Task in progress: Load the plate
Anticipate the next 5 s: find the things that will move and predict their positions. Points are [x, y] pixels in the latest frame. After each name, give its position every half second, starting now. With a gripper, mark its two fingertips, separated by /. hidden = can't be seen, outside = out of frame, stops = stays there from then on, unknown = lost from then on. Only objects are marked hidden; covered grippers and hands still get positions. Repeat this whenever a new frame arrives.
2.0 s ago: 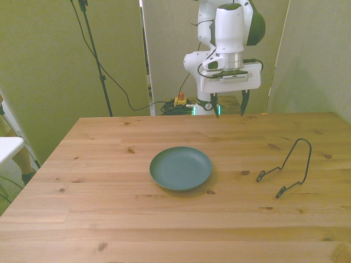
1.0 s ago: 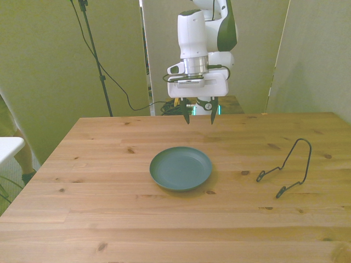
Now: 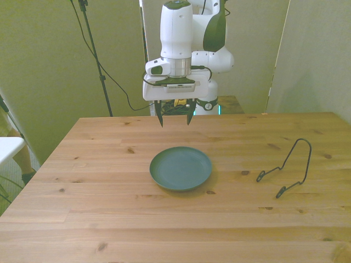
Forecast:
teal round plate: [181, 169] [181, 169] [181, 169] [181, 169] [181, 169] [181, 169] [180, 172] [179, 175] [184, 172] [189, 169] [228, 149]
robot gripper: [162, 127]/[188, 125] [161, 127]/[184, 122] [156, 135]/[175, 129] [170, 147]/[181, 139] [175, 153]/[184, 143] [180, 159]/[187, 148] [181, 161]/[186, 153] [181, 162]/[183, 158] [188, 154]/[189, 151] [194, 146]/[196, 144] [230, 124]/[231, 121]

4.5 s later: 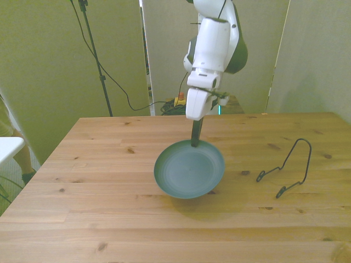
teal round plate: [189, 169] [228, 149] [267, 128] [278, 134] [294, 136] [289, 137] [287, 139] [288, 140] [288, 142] [287, 146] [289, 151]
robot gripper: [194, 146]/[196, 144] [230, 124]/[231, 121] [267, 101]/[267, 99] [277, 106]/[278, 103] [292, 107]/[292, 103] [286, 108]/[287, 104] [284, 109]/[285, 106] [283, 110]/[284, 106] [282, 111]/[282, 108] [282, 115]/[282, 112] [282, 120]/[282, 115]

